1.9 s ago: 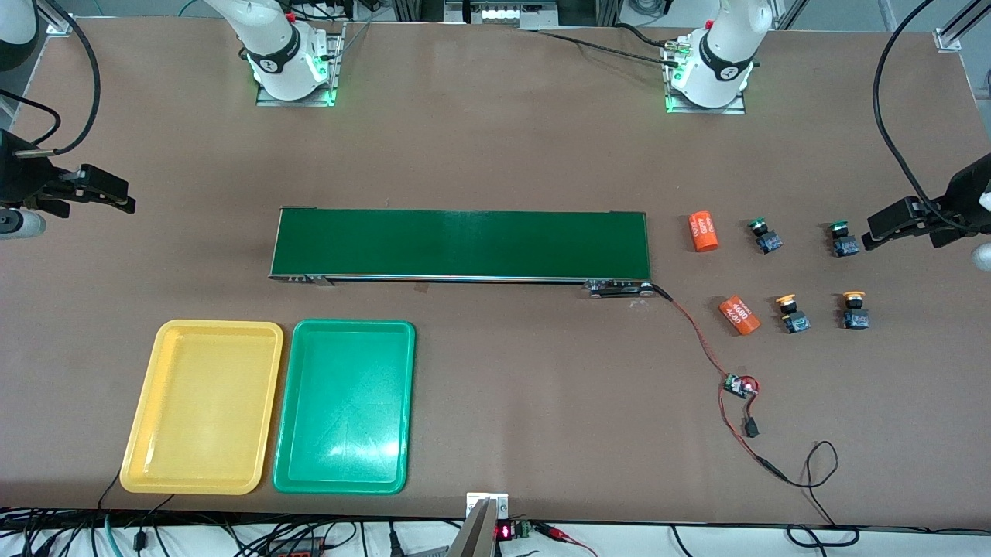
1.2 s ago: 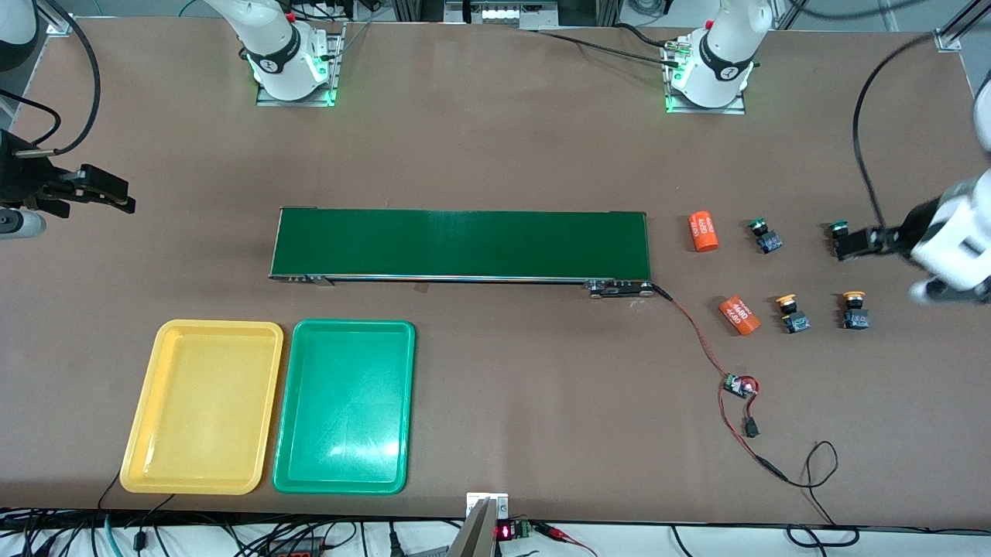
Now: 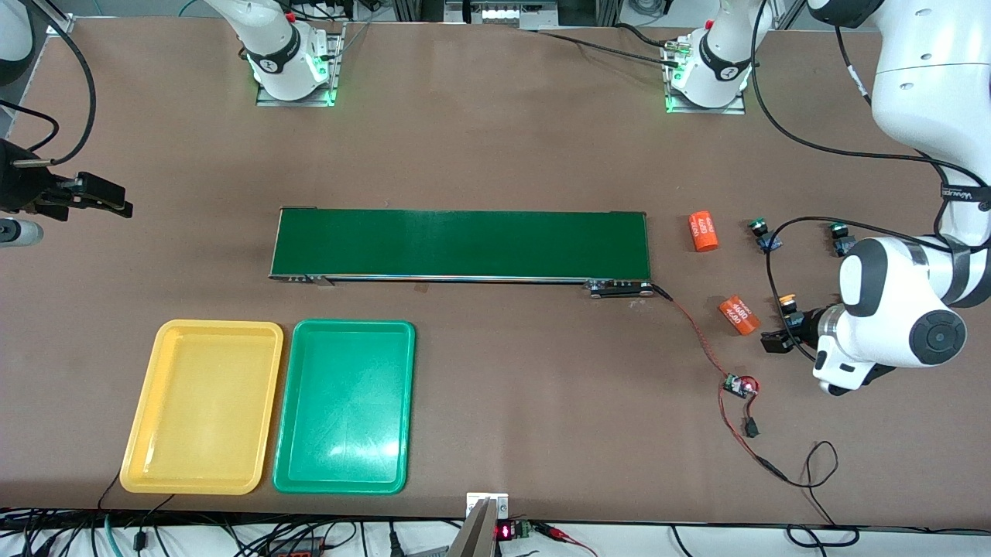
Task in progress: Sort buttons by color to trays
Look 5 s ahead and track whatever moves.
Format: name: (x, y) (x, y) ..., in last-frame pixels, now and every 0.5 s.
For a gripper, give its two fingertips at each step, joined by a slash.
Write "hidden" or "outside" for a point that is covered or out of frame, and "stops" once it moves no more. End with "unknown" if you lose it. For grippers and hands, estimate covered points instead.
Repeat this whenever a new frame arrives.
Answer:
orange cylinder: (740, 316) (740, 316) (740, 316) (740, 316) (747, 319) (728, 295) (660, 257) (625, 252) (616, 248) (606, 242) (596, 240)
robot's left gripper: (765, 337)/(803, 318) (745, 339)/(781, 320) (731, 332)/(766, 312) (720, 320)/(749, 303) (732, 321)/(752, 313) (724, 281)/(746, 290) (642, 229)/(657, 248) (638, 248)/(637, 270) (620, 235)/(615, 255) (629, 228)/(626, 268) (747, 253)/(776, 293)

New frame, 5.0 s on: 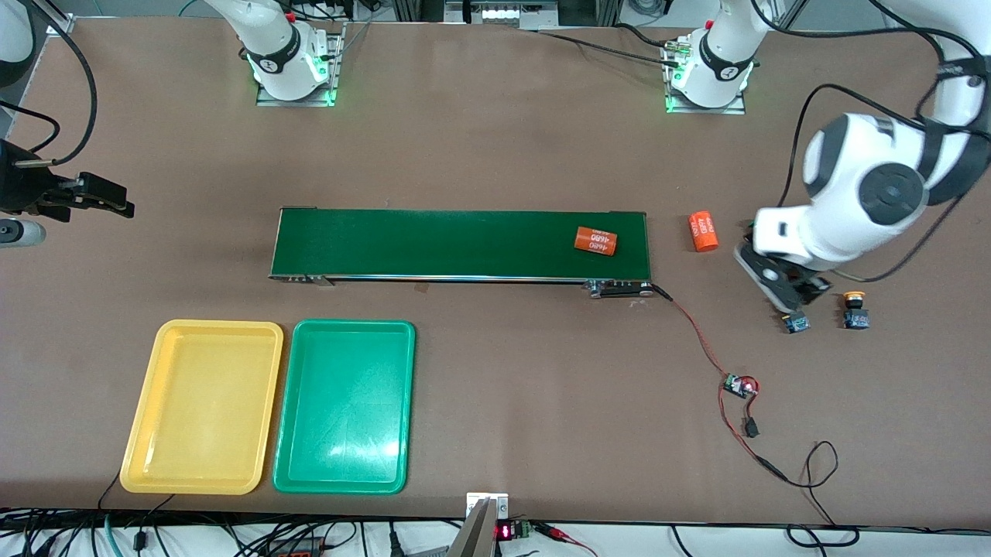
orange cylinder: (595, 240) (584, 241) (575, 241) (565, 241) (556, 241) (546, 241) (536, 241) (526, 241) (516, 241) (507, 240) (497, 240)
yellow push button: (793, 314) (793, 314) (793, 314) (793, 314) (793, 314) (791, 312) (731, 275) hidden hidden (613, 235) (608, 235)
robot's left gripper: (752, 256)/(785, 293) (788, 282)/(834, 281) (778, 308)/(818, 298) (778, 316)/(815, 305) (776, 314)/(801, 307) (781, 313)/(799, 309) (707, 271)/(726, 273) (637, 237)/(656, 239) (614, 228)/(632, 230) (605, 231)/(625, 233) (619, 249)/(662, 251)

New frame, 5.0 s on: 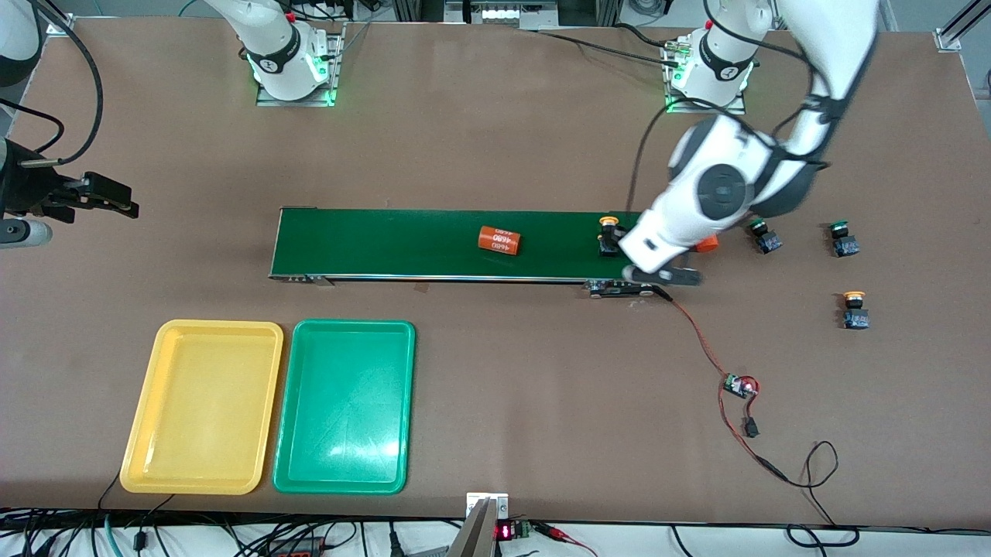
orange cylinder: (497, 240) (490, 240) (481, 240) (472, 240) (463, 240) (454, 240) (445, 240) (436, 240) (426, 239) (417, 238) (408, 238)
yellow push button: (609, 235) (600, 235) (591, 235) (582, 235) (573, 235) (564, 235) (555, 235) (546, 235) (536, 235) (528, 235) (519, 235)
yellow push button: (855, 309) (855, 309) (855, 309) (855, 309) (855, 309) (855, 309) (855, 309) (852, 304) (840, 281) (783, 261) (714, 259)
robot's left gripper: (613, 246)/(655, 249) (749, 295)/(786, 280) (823, 310)/(857, 290) (841, 324)/(879, 312) (842, 328)/(882, 327) (842, 324)/(883, 326) (836, 322)/(871, 324) (842, 324)/(859, 325) (833, 301)/(851, 304) (763, 272)/(782, 276) (691, 268)/(710, 273)
robot's right gripper: (75, 217)/(134, 213) (75, 217)/(134, 213) (77, 217)/(136, 213) (77, 217)/(136, 213) (74, 217)/(133, 213) (58, 205)/(113, 205) (62, 207)/(116, 206) (97, 219)/(150, 218) (186, 202)/(237, 198) (270, 181)/(319, 180) (295, 195)/(343, 193)

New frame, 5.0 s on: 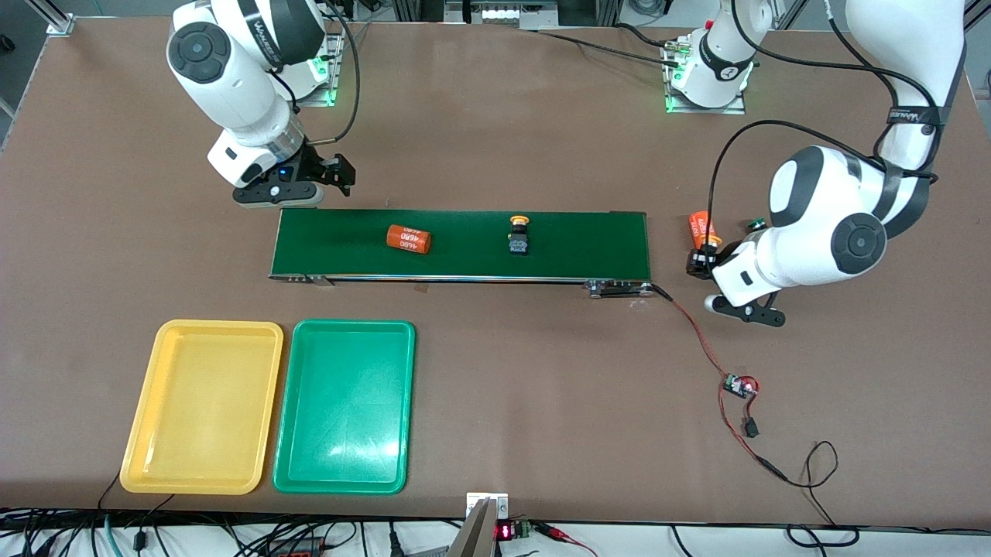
orange cylinder: (407, 238) (398, 238) (390, 238) (381, 238) (373, 238) (364, 237) (356, 237) (347, 237) (338, 237) (330, 235) (321, 235)
yellow push button: (519, 235) (510, 235) (500, 235) (491, 235) (483, 235) (474, 235) (466, 235) (457, 235) (448, 235) (440, 235) (433, 235)
yellow push button: (709, 260) (659, 251) (618, 234) (615, 234) (609, 236) (602, 239) (594, 242) (586, 243) (578, 243) (569, 243) (560, 243)
robot's left gripper: (689, 269)/(707, 274) (638, 265)/(656, 268) (604, 249)/(621, 252) (601, 247)/(618, 250) (600, 257)/(621, 259) (609, 259)/(651, 264) (695, 268)/(735, 261) (698, 247)/(735, 238) (697, 244)/(734, 236) (690, 245)/(725, 238) (684, 237)/(716, 230)
robot's right gripper: (297, 196)/(345, 193) (303, 196)/(351, 192) (311, 200)/(358, 198) (322, 203)/(368, 201) (331, 202)/(376, 200) (343, 201)/(388, 198) (366, 200)/(410, 197) (387, 207)/(430, 206) (390, 224)/(434, 223) stops

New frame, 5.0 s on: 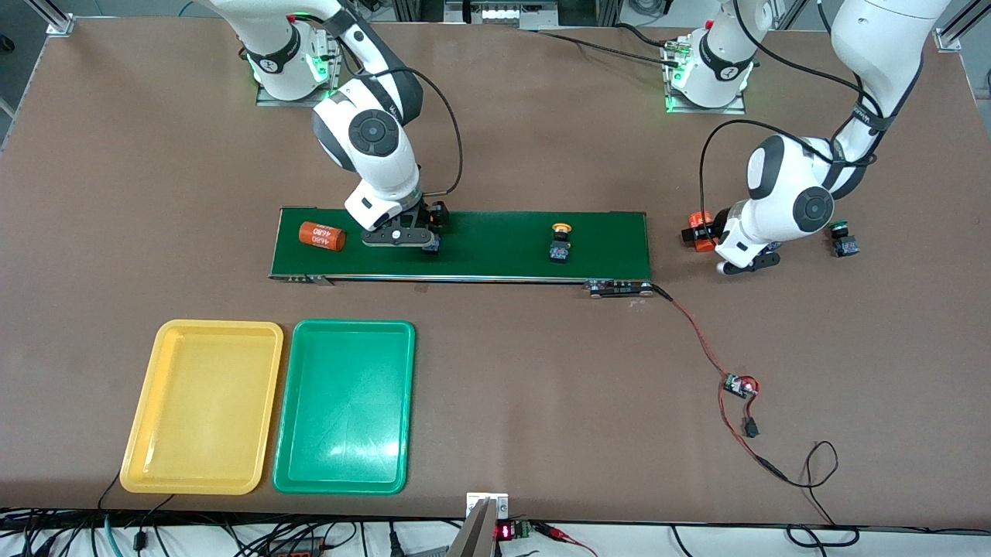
orange cylinder: (320, 235) (313, 235) (304, 234) (297, 233) (290, 232) (281, 230) (262, 230) (247, 229) (241, 229) stops
orange cylinder: (703, 231) (698, 237) hidden hidden hidden (615, 228) (605, 238) (596, 242) (587, 237) (579, 229) (571, 231)
yellow push button: (432, 235) (424, 234) hidden hidden hidden hidden hidden (213, 351) stops
yellow push button: (559, 243) (551, 243) (542, 242) (534, 241) (526, 241) (518, 241) (509, 241) (500, 241) (491, 241) (483, 241) (474, 241)
robot's left gripper: (685, 236)/(715, 230) (684, 241)/(704, 238) (679, 239)/(699, 247) (634, 220)/(650, 237) (631, 228)/(634, 248) (616, 224)/(616, 244) (610, 227)/(609, 246) (609, 244)/(611, 281) (678, 269)/(690, 308) (713, 272)/(738, 310) (750, 273)/(794, 293)
robot's right gripper: (392, 230)/(434, 230) (393, 231)/(434, 231) (392, 235)/(431, 235) (402, 244)/(417, 245) (371, 262)/(387, 264) (265, 299)/(282, 299) (216, 324)/(232, 323) (206, 351)/(221, 351) (201, 355)/(228, 355) (208, 311)/(253, 311) (286, 275)/(328, 279)

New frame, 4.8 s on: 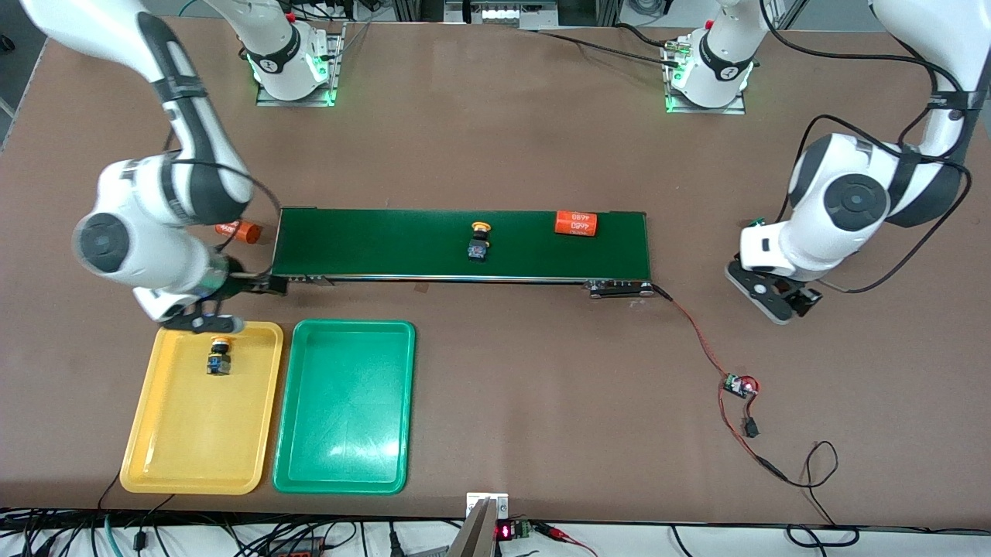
orange cylinder: (576, 223) (565, 240) (555, 249) (547, 242) (539, 237) (530, 240) (522, 242) (513, 241) (503, 239) (494, 238) (485, 238)
yellow push button: (478, 241) (470, 241) (461, 241) (453, 241) (445, 241) (437, 241) (429, 240) hidden hidden hidden (242, 339)
green push button: (765, 235) (765, 235) (765, 235) (765, 235) (762, 239) (758, 247) (753, 254) hidden hidden hidden (619, 248)
robot's left gripper: (745, 275)/(782, 307) (761, 271)/(805, 277) (766, 260)/(805, 251) (761, 245)/(796, 233) (750, 237)/(780, 226) (751, 236)/(769, 230) (745, 249)/(762, 246) (680, 250)/(699, 254) (635, 236)/(653, 241) (612, 235)/(629, 239) (611, 244)/(638, 251)
robot's right gripper: (239, 289)/(282, 292) (315, 265)/(358, 268) (349, 248)/(393, 253) (386, 241)/(430, 248) (397, 237)/(440, 241) (402, 239)/(444, 243) (406, 245)/(443, 247) (409, 253)/(427, 255) (299, 293)/(319, 294) (228, 324)/(248, 323) (241, 349)/(261, 347)

